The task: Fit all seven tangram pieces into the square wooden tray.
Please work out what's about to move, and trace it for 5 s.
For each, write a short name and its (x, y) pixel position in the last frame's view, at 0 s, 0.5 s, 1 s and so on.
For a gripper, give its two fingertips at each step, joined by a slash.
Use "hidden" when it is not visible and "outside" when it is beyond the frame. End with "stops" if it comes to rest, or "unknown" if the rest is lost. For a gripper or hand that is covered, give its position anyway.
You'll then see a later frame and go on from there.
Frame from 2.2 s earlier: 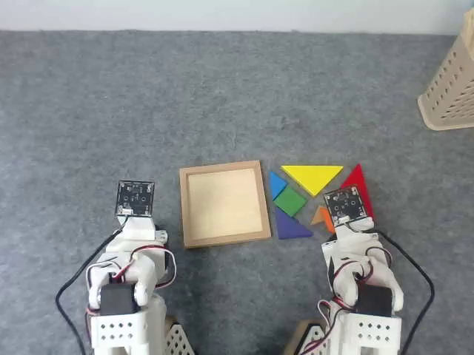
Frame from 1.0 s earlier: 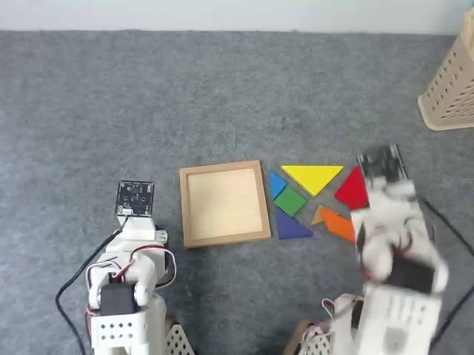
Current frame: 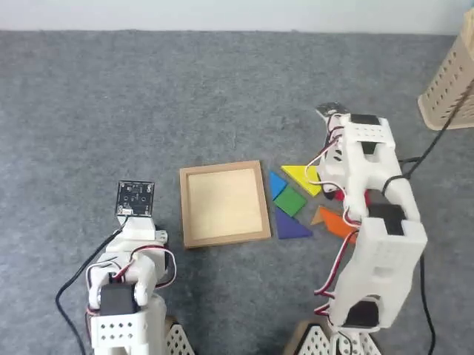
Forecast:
red large triangle: (356, 194) (356, 194) (331, 182) (305, 169) hidden hidden hidden hidden (224, 177) (224, 180) (223, 183)
right gripper: (330, 197)/(363, 186) (334, 196)/(363, 186) (314, 186)/(340, 174) (293, 176)/(317, 162) (238, 189)/(248, 165) (230, 197)/(228, 169) (231, 194)/(229, 167) (236, 183)/(240, 160) (240, 172)/(252, 154) (239, 172)/(254, 158) (246, 170)/(262, 157)

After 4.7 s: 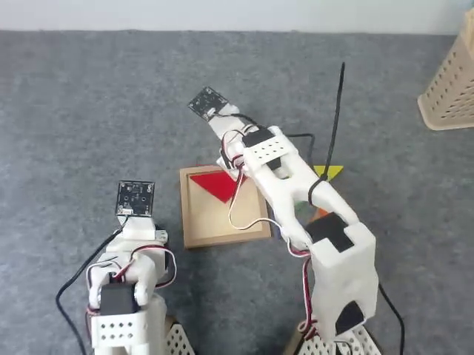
yellow large triangle: (313, 177) (313, 177) (313, 177) (313, 177) (313, 177) (312, 175) (311, 169) (300, 155) (249, 169) (210, 183) hidden
right gripper: (238, 176)/(252, 162) (252, 166)/(268, 153) (298, 178)/(318, 167) (298, 168)/(322, 173) (297, 162)/(325, 180) (297, 163)/(321, 183) (305, 165)/(314, 173) (295, 155)/(306, 156) (244, 171)/(254, 167) (205, 189)/(215, 185) (201, 197)/(211, 193)

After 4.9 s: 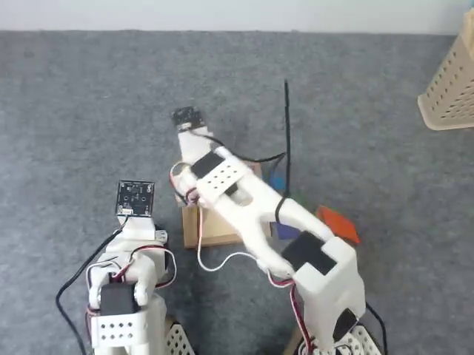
yellow large triangle: hidden hidden (215, 192) (215, 192) (215, 192) (213, 195) (209, 202) (206, 208) (210, 202) stops
square wooden tray: (225, 205) (230, 203) (235, 202) stops
right gripper: (200, 197)/(210, 194) (203, 196)/(216, 191) (207, 195)/(222, 189) (219, 181)/(236, 174) (221, 180)/(239, 174) (215, 192)/(233, 183) (209, 204)/(228, 193) (203, 217)/(223, 202) (211, 212)/(229, 195) (220, 212)/(235, 196) (211, 220)/(228, 205)

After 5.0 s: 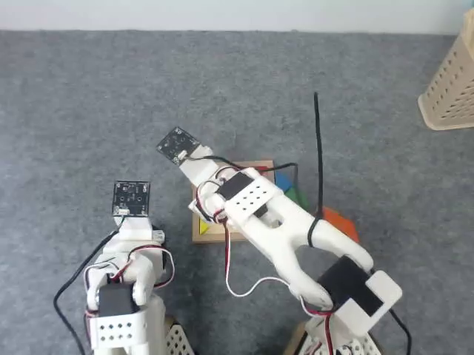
orange parallelogram: (340, 225) (340, 225) hidden hidden hidden hidden hidden (347, 222) (350, 206) (277, 192) (255, 192)
right gripper: (211, 220)/(228, 205) (214, 213)/(230, 197) (238, 197)/(255, 183) (306, 220)/(326, 209) (319, 226)/(338, 212) (333, 231)/(350, 215) (333, 226)/(353, 212) (335, 228)/(353, 215) (337, 207)/(358, 200) (265, 193)/(285, 184) (243, 197)/(264, 189)

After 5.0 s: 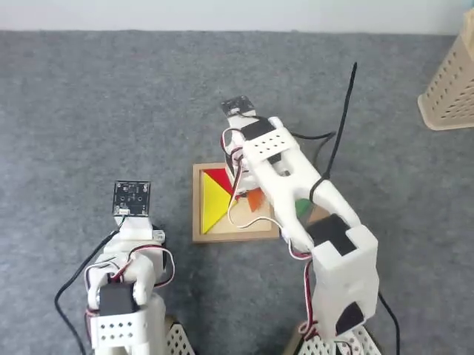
right gripper: (243, 197)/(264, 189) (242, 198)/(263, 190) (244, 199)/(267, 190) (251, 200)/(274, 190) (259, 201)/(281, 190) (250, 207)/(271, 194) (240, 213)/(261, 198) (231, 218)/(250, 203) (232, 212)/(250, 197) (264, 208)/(285, 196) (302, 208)/(326, 202)

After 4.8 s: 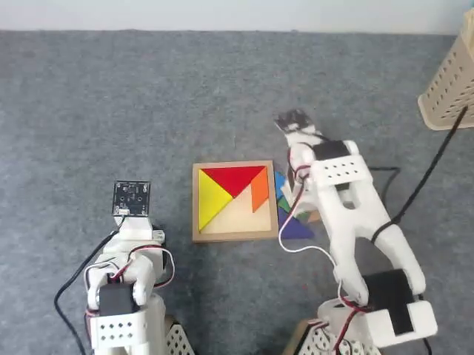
tan small triangle: (320, 214) (321, 213) (322, 213) (323, 212) (324, 211) (324, 211) (324, 211) (327, 213) (332, 216) (337, 218) (338, 218)
green square: (294, 203) (294, 203) (294, 203) (294, 203) (294, 203) (294, 203) (295, 203) (297, 203) (301, 204) stops
right gripper: (301, 209)/(324, 200) (304, 207)/(328, 204) (307, 205)/(333, 207) (312, 197)/(337, 208) (316, 192)/(340, 208) (317, 192)/(340, 208) (319, 193)/(341, 208) (322, 197)/(344, 210) (325, 203)/(347, 214) (329, 208)/(350, 217) (328, 213)/(350, 220)

